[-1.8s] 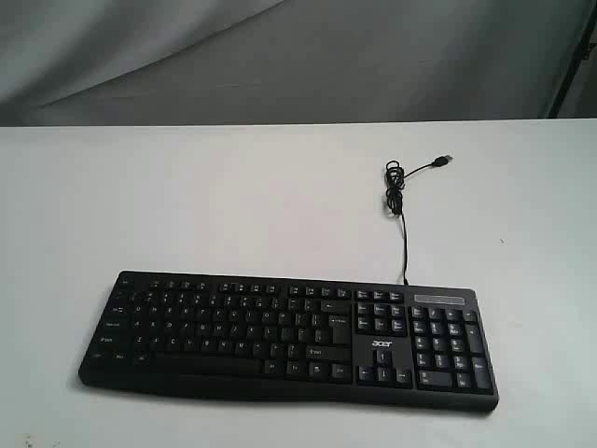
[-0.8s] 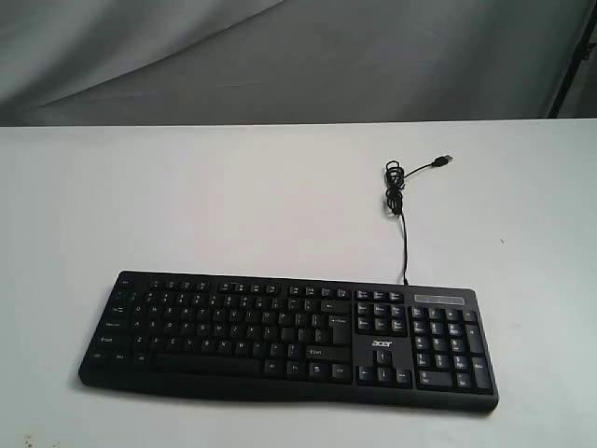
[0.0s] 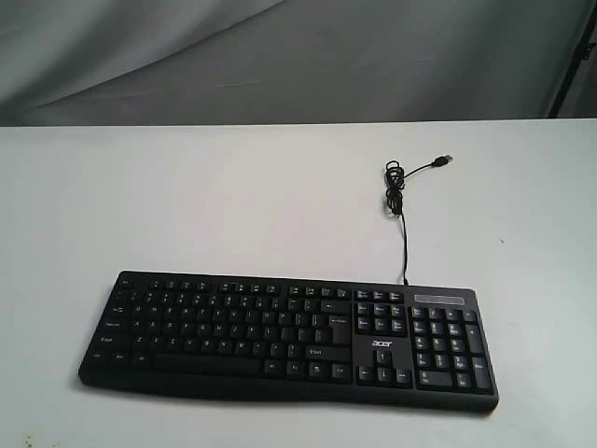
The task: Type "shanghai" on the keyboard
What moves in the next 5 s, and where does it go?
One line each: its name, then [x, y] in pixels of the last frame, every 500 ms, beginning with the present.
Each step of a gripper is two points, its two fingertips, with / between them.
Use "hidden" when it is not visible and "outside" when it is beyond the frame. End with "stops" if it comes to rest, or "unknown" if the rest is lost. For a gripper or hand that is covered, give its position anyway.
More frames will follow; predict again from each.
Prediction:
robot's right gripper: outside outside outside outside outside outside outside [370, 77]/[370, 77] [167, 206]/[167, 206] [131, 269]/[131, 269] [141, 309]/[141, 309]

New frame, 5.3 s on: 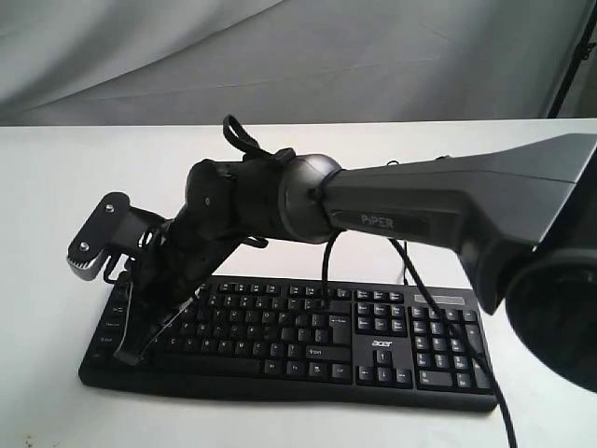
robot's right gripper: [134, 316]/[134, 316] [139, 325]/[139, 325] [141, 328]/[141, 328] [142, 329]/[142, 329] [171, 313]/[171, 313] [207, 325]/[207, 325] [208, 322]/[208, 322] [207, 323]/[207, 323] [208, 324]/[208, 324] [208, 325]/[208, 325] [211, 332]/[211, 332]

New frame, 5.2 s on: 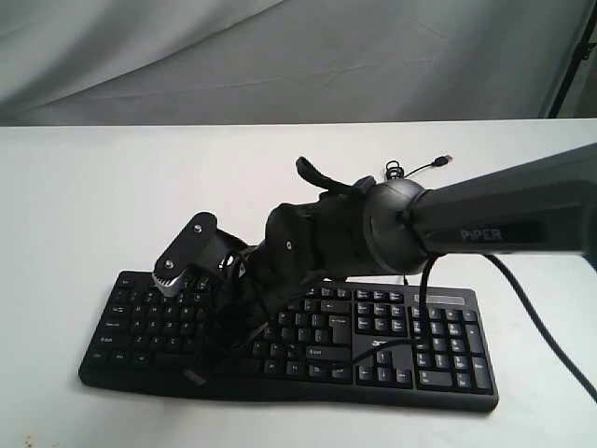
robot's right gripper: [211, 332]/[211, 332] [171, 299]/[171, 299] [122, 312]/[122, 312] [123, 324]/[123, 324] [127, 324]/[127, 324] [167, 320]/[167, 320] [215, 338]/[215, 338] [215, 339]/[215, 339] [216, 343]/[216, 343] [216, 347]/[216, 347] [191, 313]/[191, 313]

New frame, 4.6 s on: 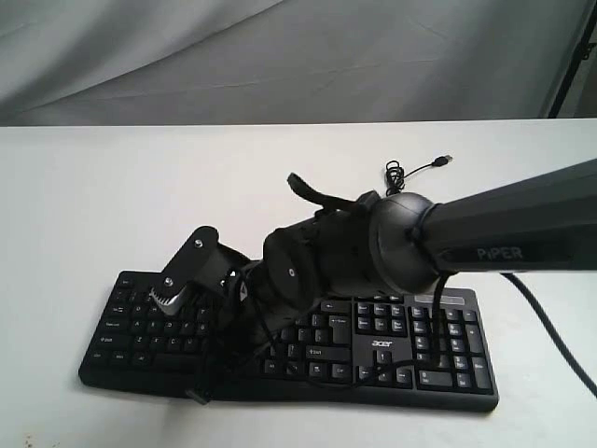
robot's right gripper: [216, 347]/[216, 347] [192, 314]/[192, 314] [191, 317]/[191, 317] [193, 321]/[193, 321] [193, 329]/[193, 329] [192, 328]/[192, 328] [202, 323]/[202, 323] [210, 317]/[210, 317] [212, 322]/[212, 322] [213, 324]/[213, 324] [215, 330]/[215, 330]

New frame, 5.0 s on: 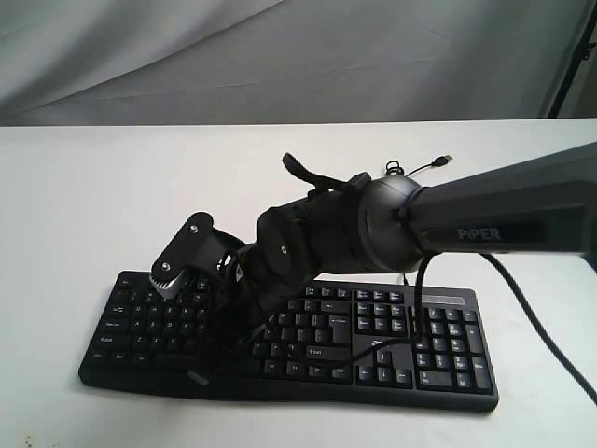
robot's right gripper: [215, 330]/[215, 330] [214, 328]/[214, 328] [165, 291]/[165, 291] [124, 312]/[124, 312] [131, 326]/[131, 326] [130, 325]/[130, 325] [130, 321]/[130, 321] [209, 302]/[209, 302] [246, 306]/[246, 306] stops

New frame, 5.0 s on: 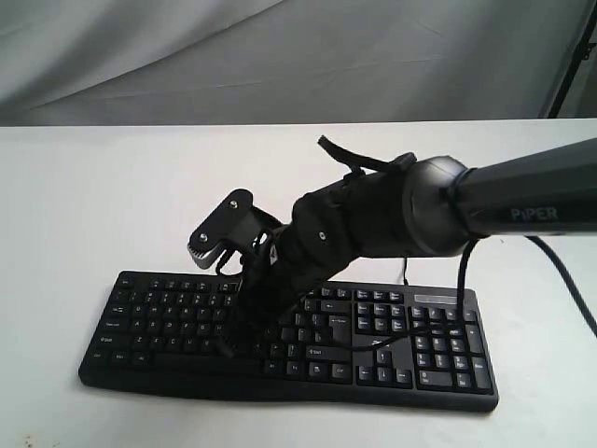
robot's right gripper: [246, 309]/[246, 309] [248, 314]/[248, 314] [248, 316]/[248, 316] [242, 296]/[242, 296] [240, 187]/[240, 187] [256, 104]/[256, 104] outside outside outside stops

